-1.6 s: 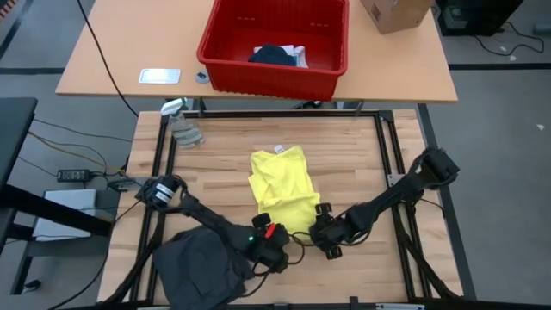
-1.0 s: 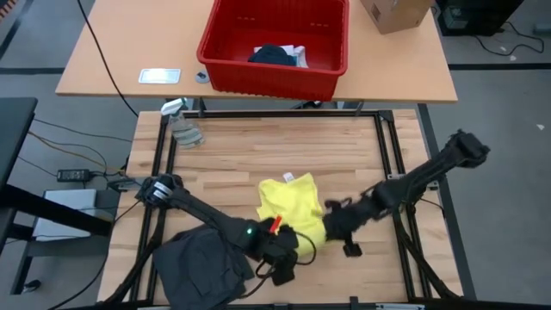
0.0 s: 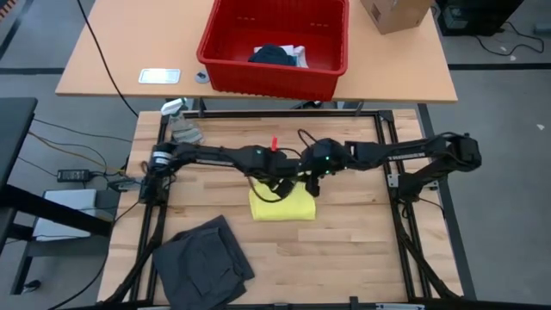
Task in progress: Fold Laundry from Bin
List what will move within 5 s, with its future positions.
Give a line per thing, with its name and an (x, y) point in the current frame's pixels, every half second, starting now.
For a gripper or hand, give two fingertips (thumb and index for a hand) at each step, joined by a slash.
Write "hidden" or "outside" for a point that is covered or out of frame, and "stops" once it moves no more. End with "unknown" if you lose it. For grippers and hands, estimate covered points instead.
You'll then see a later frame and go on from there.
yellow shirt: (282, 196) (299, 204) (315, 211) (315, 211) (315, 211) (315, 211) (315, 211) (314, 211) (311, 209) (299, 204) (276, 212)
folded dark gray pants: (203, 263) (203, 263) (203, 263) (223, 261) (237, 254) (240, 245) stops
robot's left gripper: (268, 173)/(273, 177) (264, 188)/(270, 193) (238, 251)/(244, 255) (231, 263)/(236, 266) (276, 246)/(277, 247) (262, 224)/(269, 232) (278, 205)/(291, 212) (282, 198)/(293, 204) (291, 201)/(295, 205) (290, 195)/(290, 196) (264, 201)/(265, 202)
robot's right gripper: (294, 180)/(295, 172) (288, 201)/(289, 196) (317, 213)/(318, 211) (336, 207)/(337, 205) (345, 216)/(346, 213) (351, 218)/(354, 213) (340, 212)/(352, 205) (330, 207)/(342, 210) (319, 203)/(330, 206) (307, 198)/(308, 199) (283, 196)/(284, 197)

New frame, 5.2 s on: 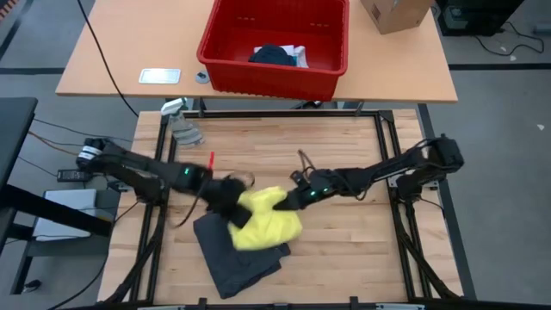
yellow shirt: (265, 220) (244, 250) (233, 250) (222, 251) (209, 247) (196, 234) stops
folded dark gray pants: (240, 245) (240, 245) (233, 245) (227, 245) (217, 241) (204, 229) stops
red plastic bin: (275, 45) (275, 45) (275, 45) (275, 45) (275, 45) (275, 45) (275, 45) (276, 47) (281, 51) (285, 54) (287, 58)
navy shorts: (272, 59) (272, 59) (272, 59) (272, 59) (272, 59) (272, 59) (272, 59) (273, 60) (276, 65) (280, 70) (285, 77)
white garment: (282, 59) (282, 59) (282, 59) (282, 59) (282, 59) (282, 59) (282, 59) (283, 61) (286, 65) (289, 70) (291, 74)
hand on the right: outside outside outside outside outside outside outside (346, 285)/(363, 275) (360, 300)/(376, 290) (366, 300)/(382, 291) (353, 294)/(370, 283)
robot's left gripper: (245, 220)/(245, 220) (214, 255)/(216, 256) (203, 245)/(213, 248) (247, 247)/(255, 250) (222, 250)/(227, 258) (229, 223)/(235, 229) (254, 133)/(259, 139) (236, 48)/(242, 52) (246, 58)/(252, 62) (262, 81)/(267, 86) (274, 105)/(277, 110)
robot's right gripper: (274, 207)/(275, 207) (252, 237)/(253, 236) (258, 223)/(263, 217) (285, 198)/(291, 189) (295, 192)/(300, 182) (295, 170)/(299, 161) (293, 86)/(301, 78) (314, 64)/(324, 59) (320, 84)/(328, 79) (329, 53)/(338, 49) (312, 61)/(320, 57)

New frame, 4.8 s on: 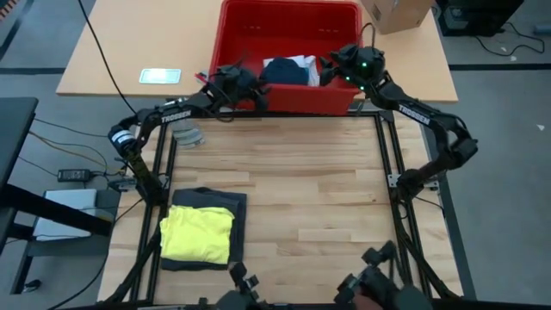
red plastic bin: (287, 56) (288, 60) (290, 64) (291, 67) (289, 63) (285, 56) (284, 54) stops
navy shorts: (284, 74) (286, 81) (288, 88) (291, 88) (304, 74) (317, 77) (309, 112) (302, 146) (310, 175) (307, 176) (302, 180)
white garment: (291, 72) (292, 77) (292, 81) (293, 85) (291, 80) (287, 70) stops
bright blue cloth: hidden hidden hidden hidden (290, 87) (284, 74) stops
hand on the right: (356, 296)/(373, 285) (350, 292)/(367, 279) (345, 287)/(361, 273) (344, 280)/(359, 267) (359, 286)/(376, 276) (379, 304)/(396, 296) outside outside outside outside outside
robot's left gripper: (270, 93)/(275, 98) (276, 108)/(279, 114) (278, 117)/(281, 123) (277, 114)/(280, 120) (273, 98)/(277, 104) (249, 63)/(255, 66) (274, 75)/(278, 79) (276, 98)/(281, 102) (283, 163)/(288, 166) (275, 167)/(279, 172) (264, 183)/(268, 189)
robot's right gripper: (318, 58)/(327, 52) (307, 73)/(315, 69) (304, 94)/(310, 90) (306, 94)/(306, 93) (314, 44)/(314, 44) (329, 64)/(329, 64) (322, 126)/(322, 126) (310, 141)/(311, 140) (327, 198)/(329, 195) (321, 179)/(327, 178) (304, 176)/(304, 176)

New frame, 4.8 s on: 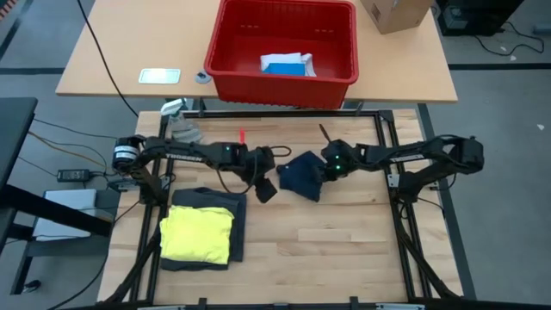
navy shorts: (302, 176) (301, 188) (299, 199) (299, 204) (299, 204) (300, 205) (298, 206) (296, 207) (295, 208) (296, 208) (301, 209)
robot's left gripper: (266, 182)/(270, 188) (268, 172)/(270, 178) (256, 190)/(258, 197) (280, 188)/(279, 196) (287, 187)/(283, 194) (291, 188)/(287, 194) (280, 195)/(280, 195) (273, 207)/(273, 207) (275, 198)/(275, 200) (268, 195)/(267, 203) (283, 192)/(275, 207)
robot's right gripper: (311, 180)/(314, 180) (293, 179)/(293, 179) (325, 226)/(326, 224) (329, 232)/(333, 226) (326, 244)/(329, 238) (327, 240)/(330, 233) (323, 228)/(328, 222) (313, 210)/(317, 207) (316, 213)/(318, 211) (324, 214)/(325, 214) (330, 209)/(330, 209)

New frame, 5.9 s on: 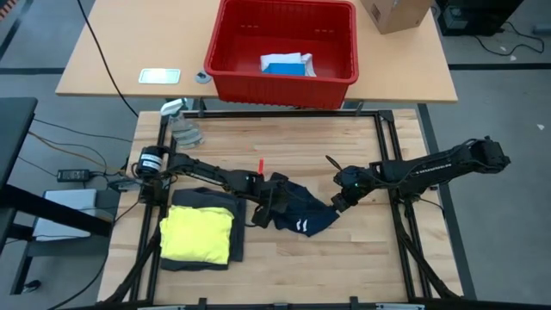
navy shorts: (302, 209) (302, 209) (304, 203) (319, 224) (304, 199) (300, 193) (301, 198) (307, 213) (309, 219) stops
robot's left gripper: (285, 196)/(278, 212) (282, 205)/(279, 213) (268, 199)/(268, 200) (278, 214)/(278, 215) (259, 190)/(261, 192) (251, 180)/(254, 183) (246, 177)/(249, 181) (260, 212)/(259, 218) (263, 227)/(255, 236) (263, 211)/(256, 219) (262, 227)/(261, 228)
robot's right gripper: (332, 209)/(332, 209) (332, 209)/(332, 209) (333, 187)/(333, 187) (352, 184)/(352, 184) (326, 154)/(330, 150) (298, 193)/(301, 187) (291, 230)/(294, 227) (327, 250)/(330, 247) (323, 277)/(327, 271) (310, 281)/(314, 274) (315, 277)/(319, 271)

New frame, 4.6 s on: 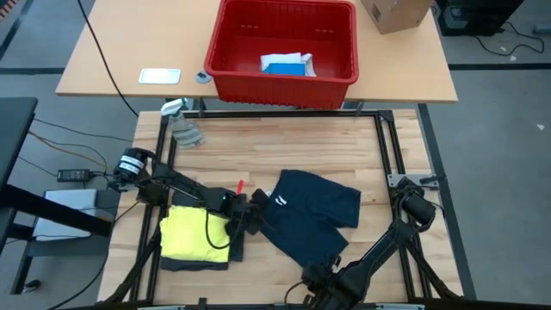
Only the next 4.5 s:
navy shorts: (308, 219) (308, 221) (305, 226) (306, 211) (307, 198) (308, 195) (308, 197) (307, 204) stops
robot's left gripper: (263, 212)/(257, 219) (261, 230)/(261, 230) (264, 233)/(264, 234) (266, 195)/(266, 195) (272, 176)/(274, 177) (274, 178)/(280, 180) (267, 196)/(271, 200) (275, 174)/(279, 177) (268, 184)/(276, 188) (275, 167)/(287, 173)
robot's right gripper: (309, 280)/(312, 274) (316, 276)/(319, 271) (328, 262)/(328, 262) (338, 200)/(338, 200) (338, 184)/(340, 181) (324, 186)/(328, 180) (335, 199)/(340, 195) (322, 228)/(325, 226) (311, 182)/(316, 175) (302, 172)/(309, 163)

